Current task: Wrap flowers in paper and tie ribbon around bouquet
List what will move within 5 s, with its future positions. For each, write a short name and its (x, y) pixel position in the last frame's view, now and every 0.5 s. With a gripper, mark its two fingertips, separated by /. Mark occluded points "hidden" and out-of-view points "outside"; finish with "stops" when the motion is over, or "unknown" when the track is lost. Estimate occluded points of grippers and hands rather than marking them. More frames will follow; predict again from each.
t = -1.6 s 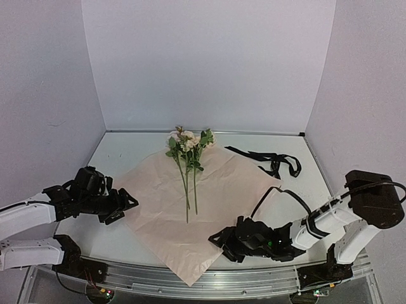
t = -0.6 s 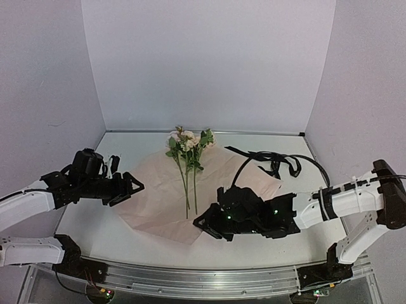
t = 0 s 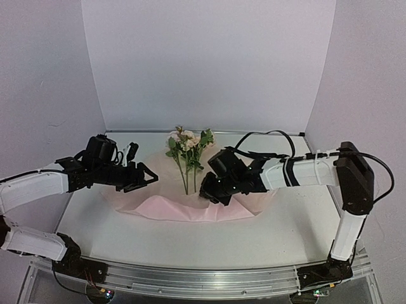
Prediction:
left gripper: (158, 179)/(147, 185) (164, 186)/(155, 191) (170, 194)/(162, 197) (171, 196)/(163, 198) (169, 195)/(161, 198) (169, 193)/(160, 195) (171, 186)/(163, 189) (170, 202)/(162, 204) (168, 207)/(161, 209) stops
right gripper: (200, 193)/(202, 196) (197, 186)/(199, 188) (194, 178)/(197, 181) (193, 184)/(199, 186) (193, 196)/(204, 197) (192, 204)/(207, 203) (191, 199)/(204, 197) (210, 210)/(229, 209) (229, 218)/(247, 223) (229, 207)/(240, 217) (238, 209)/(244, 217)

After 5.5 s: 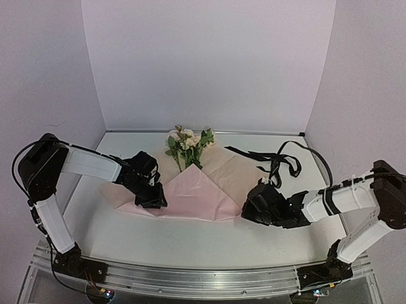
pink wrapping paper: (189, 185) (180, 185) (171, 186) (171, 186) (171, 186) (172, 186) (173, 186) stops
left gripper: (167, 205)/(160, 208) (168, 205)/(160, 208) (168, 205)/(160, 208) (167, 193)/(157, 198) (161, 183)/(151, 190) (152, 184)/(143, 191) (146, 196)/(138, 203) (146, 204)/(141, 211) (155, 207)/(151, 212) (150, 211)/(145, 216) (140, 212)/(132, 220)
right gripper: (242, 215)/(243, 217) (216, 211)/(217, 213) (190, 208)/(192, 210) (187, 209)/(190, 213) (185, 203)/(191, 209) (195, 202)/(201, 207) (188, 209)/(192, 212) (182, 212)/(185, 215) (176, 213)/(180, 216) (171, 220)/(174, 222) (171, 222)/(173, 224)

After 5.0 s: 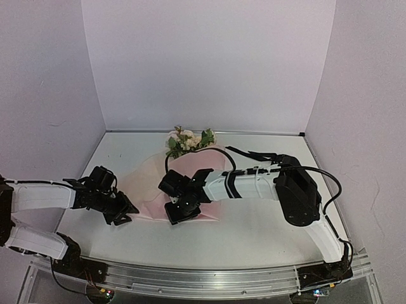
pink wrapping paper: (175, 186) (175, 186) (175, 186) (175, 185) (175, 185) (176, 184) (179, 183) (182, 182) (185, 181) (188, 180) (189, 180)
left gripper: (140, 212)/(132, 220) (136, 211)/(130, 219) (132, 215)/(130, 217) (132, 212)/(130, 214) (131, 209)/(130, 211) (132, 205)/(131, 207) (143, 200)/(142, 202) (155, 196)/(153, 197) (166, 191)/(164, 193) (177, 186)/(176, 188) (181, 184)/(180, 186)
right gripper: (171, 222)/(173, 224) (171, 222)/(173, 224) (171, 222)/(173, 224) (168, 220)/(171, 222) (165, 217)/(168, 219) (164, 215)/(167, 217) (173, 214)/(178, 216) (183, 214)/(189, 215) (193, 213)/(200, 214) (202, 212)/(211, 213) (205, 211)/(215, 211)

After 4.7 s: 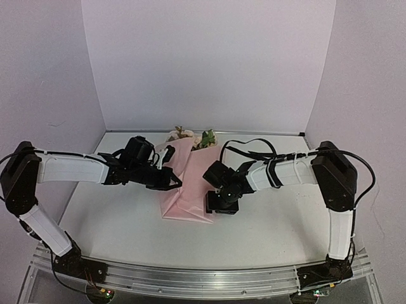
left gripper: (182, 184)/(181, 186) (180, 184)/(179, 186) (176, 185)/(175, 187) (172, 185)/(171, 187) (174, 182)/(172, 185) (178, 179)/(177, 182) (188, 178)/(186, 180) (200, 182)/(199, 184) (203, 189)/(202, 192) (198, 193)/(196, 196) (193, 197)/(191, 200)
right gripper: (207, 212)/(216, 212) (204, 209)/(214, 210) (191, 209)/(198, 210) (175, 213)/(179, 215) (173, 214)/(176, 216) (174, 212)/(178, 214) (188, 206)/(191, 208) (209, 192)/(216, 196) (213, 181)/(225, 187) (213, 179)/(221, 184) (212, 177)/(216, 180)

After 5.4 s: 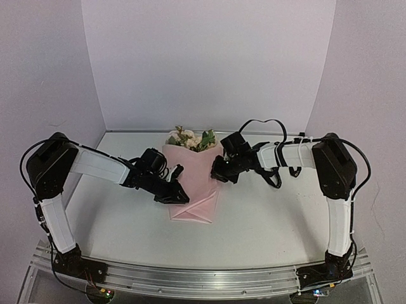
left gripper: (189, 200)/(187, 203) (188, 204)/(186, 207) (188, 206)/(186, 208) (187, 206)/(185, 209) (184, 207)/(181, 209) (180, 207)/(178, 210) (180, 207)/(178, 210) (180, 207)/(178, 210) (180, 205)/(177, 208) (177, 194)/(174, 198) (173, 174)/(171, 179)
right gripper: (211, 175)/(213, 178) (209, 178)/(215, 181) (204, 184)/(216, 187) (203, 194)/(213, 198) (203, 196)/(211, 201) (204, 199)/(209, 203) (203, 192)/(206, 196) (192, 199)/(195, 203) (191, 208)/(195, 211) stops

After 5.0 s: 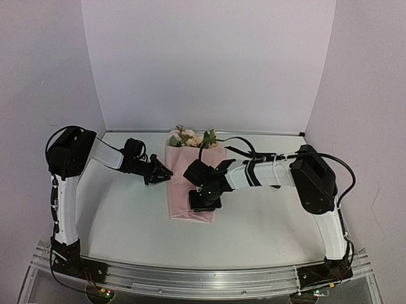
black ribbon: (273, 163) (273, 163) (273, 163) (273, 163) (273, 163) (273, 164) (272, 164) (272, 165) (269, 172) (266, 184) (263, 197)
left gripper: (173, 174)/(171, 179) (170, 154)/(168, 159) (164, 141)/(162, 146) (170, 146)/(168, 152) (177, 151)/(174, 157) (183, 155)/(179, 161) (182, 153)/(178, 159) (182, 151)/(178, 157) (185, 160)/(180, 166) (191, 176)/(185, 181) (196, 191)/(190, 196)
right gripper: (191, 208)/(194, 212) (191, 208)/(194, 212) (191, 208)/(194, 212) (198, 199)/(204, 203) (205, 190)/(214, 195) (215, 182)/(225, 187) (231, 176)/(241, 180) (248, 169)/(257, 172) (255, 177)/(263, 180) (258, 194)/(264, 196) (260, 211)/(264, 213)

